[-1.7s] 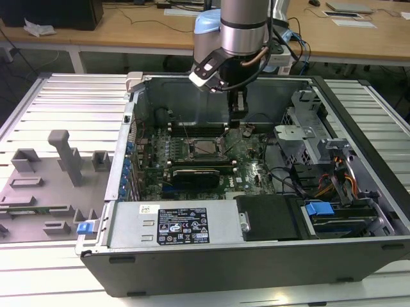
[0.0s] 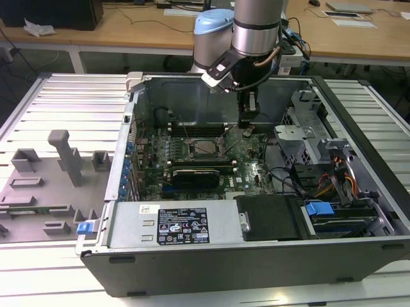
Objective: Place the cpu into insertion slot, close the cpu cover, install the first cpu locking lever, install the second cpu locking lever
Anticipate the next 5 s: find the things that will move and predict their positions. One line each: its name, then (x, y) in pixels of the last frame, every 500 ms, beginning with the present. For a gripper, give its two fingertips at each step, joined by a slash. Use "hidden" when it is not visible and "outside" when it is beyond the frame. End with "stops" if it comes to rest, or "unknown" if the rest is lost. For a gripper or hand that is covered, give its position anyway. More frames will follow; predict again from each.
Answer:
metal CPU socket cover: (231, 139) (231, 139) (231, 139) (231, 139) (231, 139) (230, 139) (229, 138) (227, 137) (225, 137) stops
gripper: (243, 127)/(243, 127) (244, 128)/(244, 128) (246, 129)/(246, 129) (246, 132)/(246, 132) (246, 133)/(246, 133) (243, 132)/(243, 132) (242, 131)/(242, 131) (239, 131)/(239, 131) (238, 131)/(238, 131) (236, 131)/(236, 131) (234, 131)/(234, 131)

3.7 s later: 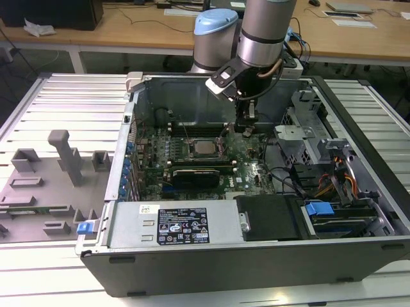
metal CPU socket cover: (226, 137) (225, 137) (224, 137) (222, 137) (221, 137) (213, 142) (206, 148) stops
gripper: (239, 131)/(239, 131) (237, 131)/(237, 131) (235, 131)/(235, 131) (233, 131)/(233, 131) (230, 131)/(230, 131) (227, 131)/(227, 131) (224, 132)/(224, 131) (222, 132)/(222, 132) (220, 133)/(220, 133) stops

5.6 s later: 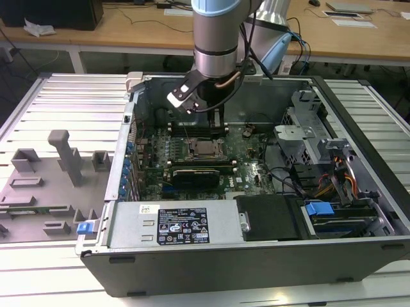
gripper: (215, 138)/(214, 138) (211, 140)/(211, 140) (208, 142)/(208, 141) stops

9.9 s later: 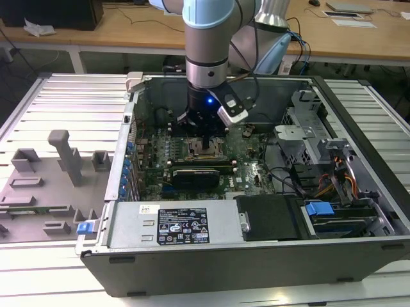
gripper: (205, 147)/(204, 147) (200, 147)/(199, 147) (195, 147)/(194, 147) (194, 148)/(194, 148) (194, 149)/(194, 149) (195, 149)/(195, 149) (195, 147)/(195, 147) (199, 147)/(199, 147) (205, 147)/(204, 147) (205, 146)/(205, 146) (206, 142)/(205, 142)

